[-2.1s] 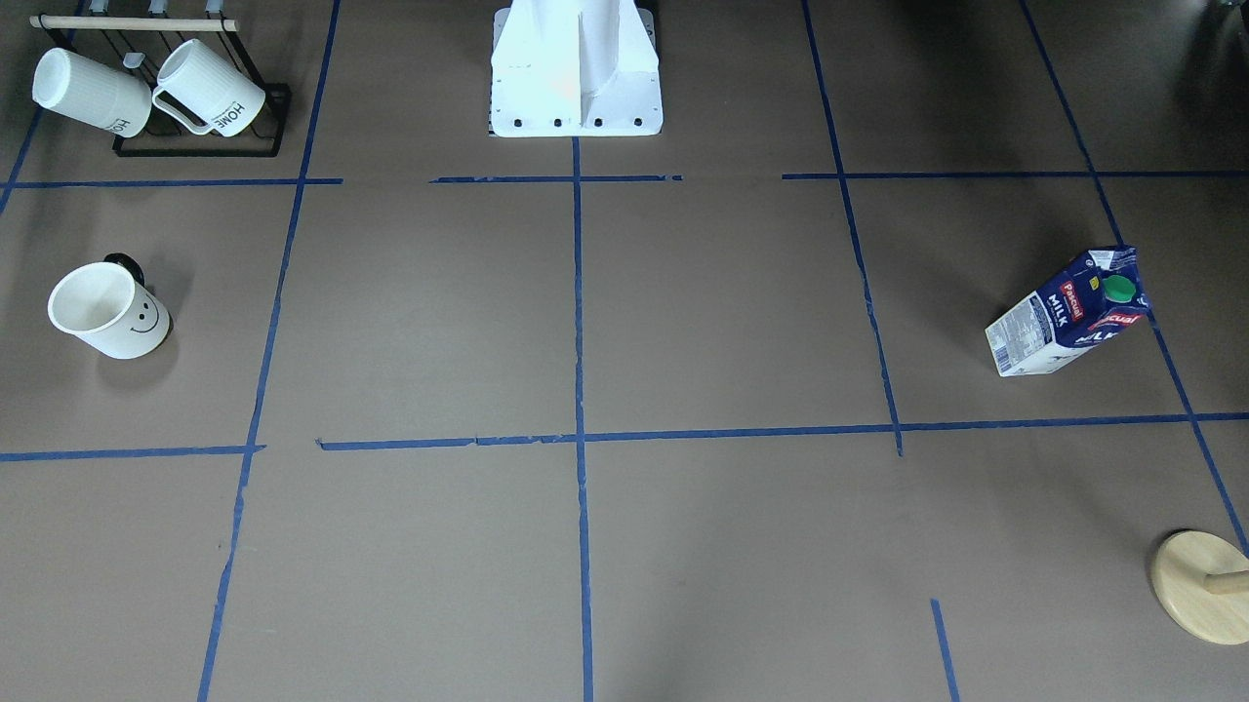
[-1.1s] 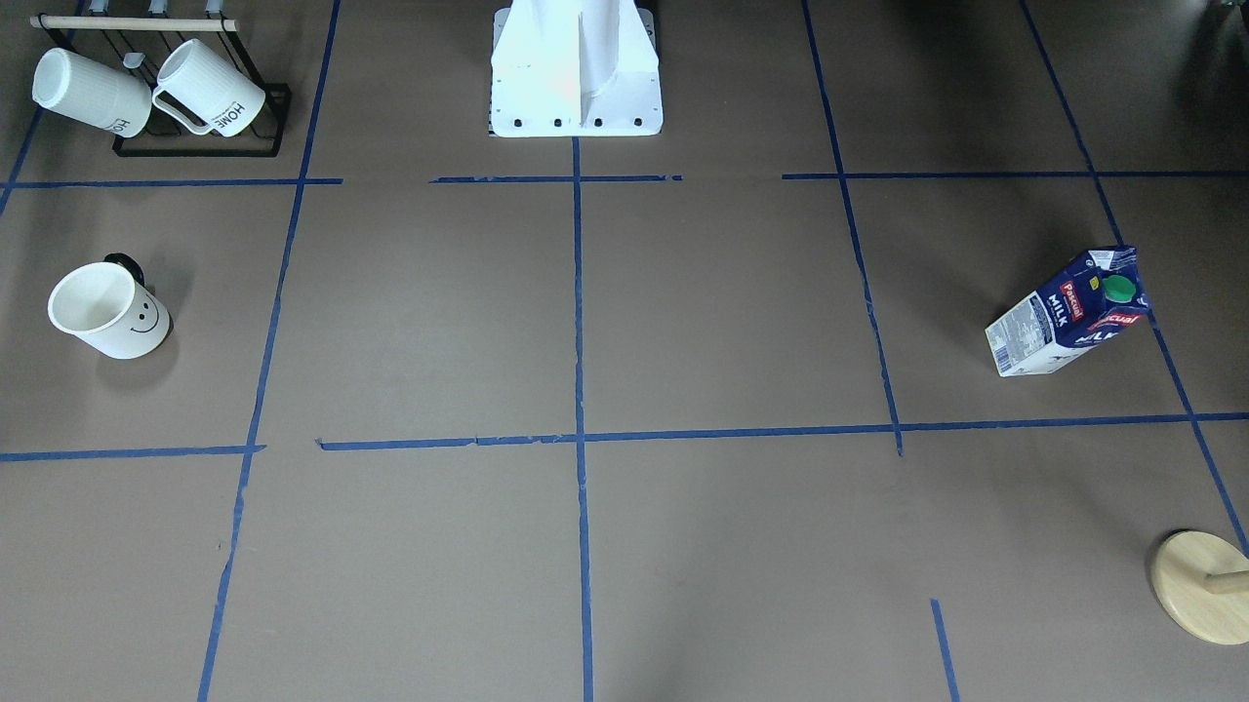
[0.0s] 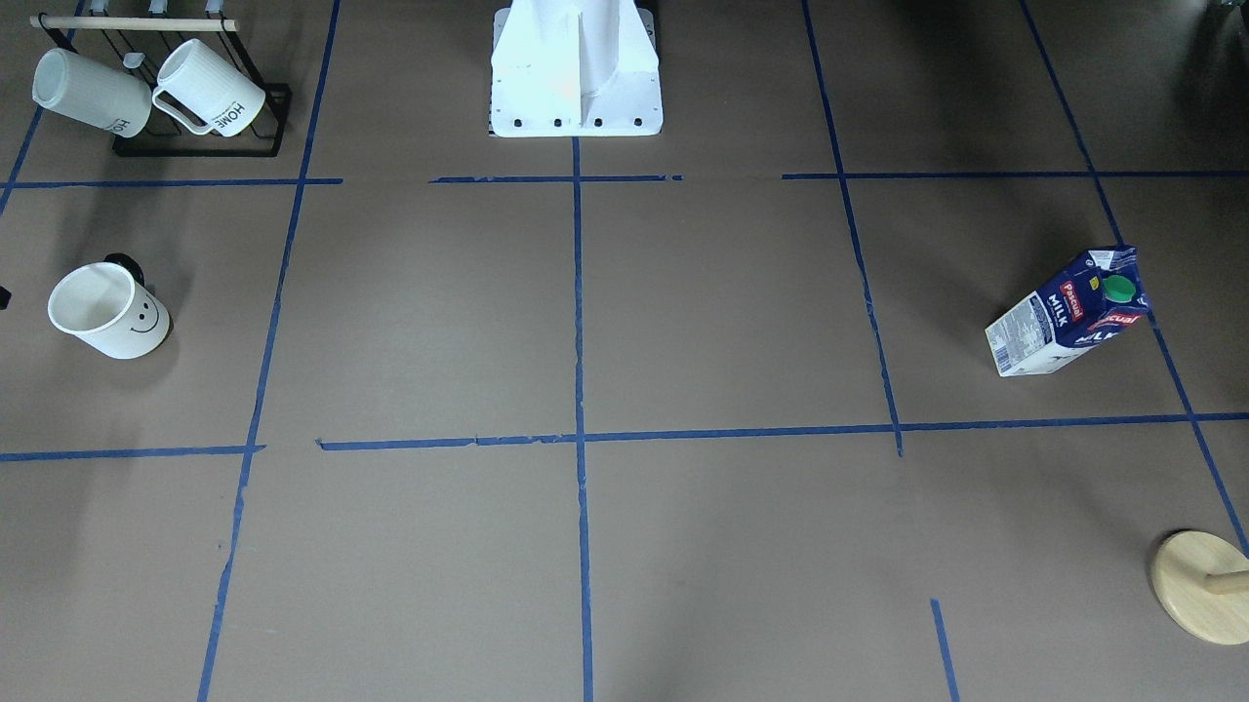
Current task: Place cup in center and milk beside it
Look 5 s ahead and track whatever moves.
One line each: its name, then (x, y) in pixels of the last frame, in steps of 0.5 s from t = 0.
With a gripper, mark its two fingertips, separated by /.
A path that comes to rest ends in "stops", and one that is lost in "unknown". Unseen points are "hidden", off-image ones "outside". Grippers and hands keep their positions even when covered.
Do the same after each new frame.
white smiley mug with black handle: (109, 308) (109, 308) (110, 308) (113, 306) (116, 305) (143, 311) (234, 321) (354, 331) (423, 347) (490, 363) (546, 376)
robot's right gripper: (34, 309)/outside (79, 305)/(2, 318) (106, 303)/(30, 317) (111, 312)/(45, 323) (92, 322)/(82, 324) (116, 329)/(112, 330) (232, 349)/(228, 349) (397, 348)/(392, 348) (501, 372)/(497, 372) (524, 388)/(518, 386) (550, 391)/(492, 380)

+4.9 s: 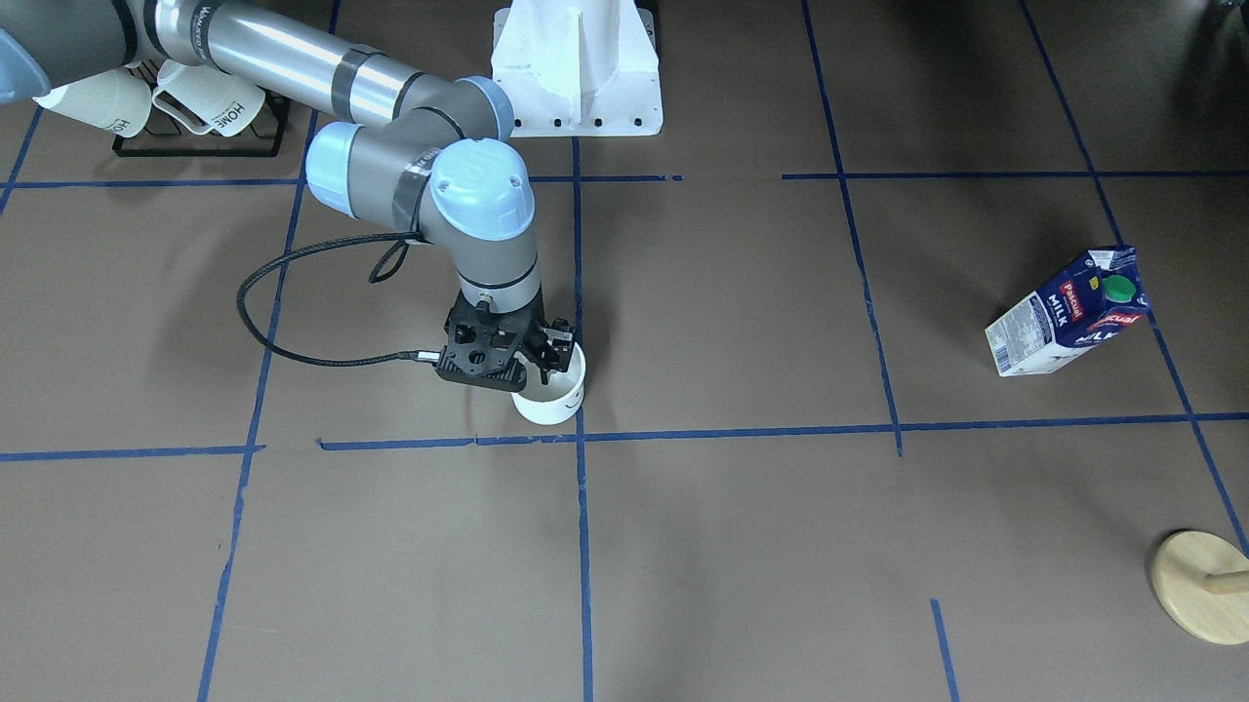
blue and white milk carton: (1068, 314) (1068, 314) (1068, 314) (1068, 314) (1068, 314) (1068, 314) (1068, 313) (1065, 312) (1049, 313) (1033, 314) (867, 325)
robot's left gripper: outside outside outside outside outside/(1184, 252) (1181, 261)/(1106, 262) (1159, 282)/(1085, 283) (1137, 310)/(1069, 308) (1104, 321)/(1067, 320) (1064, 310)/(1023, 310) (829, 314)/(787, 314)
robot's right gripper: (548, 392)/(502, 383) (462, 365)/(373, 356) (142, 355)/(39, 365) outside outside stops

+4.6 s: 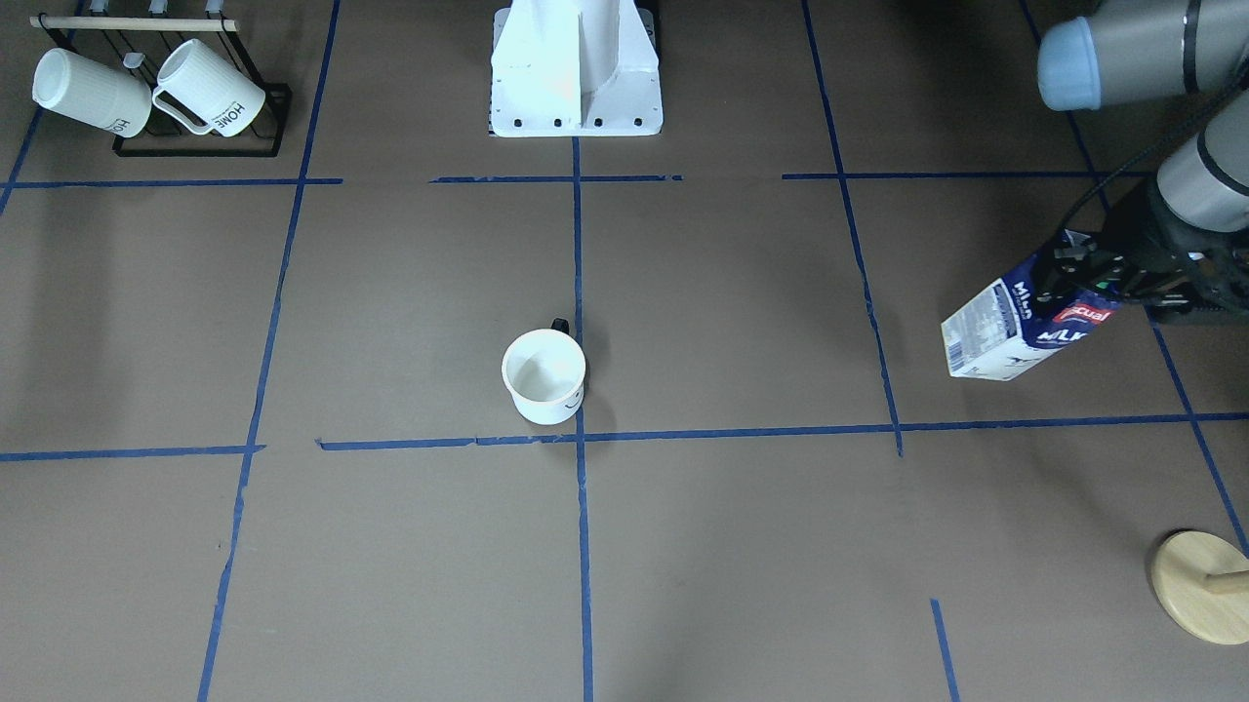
blue and white milk carton: (1028, 314) (807, 329) (654, 342) (649, 350) (645, 359) stops
robot's left gripper: (1026, 307)/(984, 307) (767, 317)/(726, 318) (668, 341)/(628, 343) (654, 352)/(613, 354) (668, 351)/(595, 354) (714, 350)/(627, 351) (936, 341)/(841, 328) outside/(1157, 290) outside outside outside

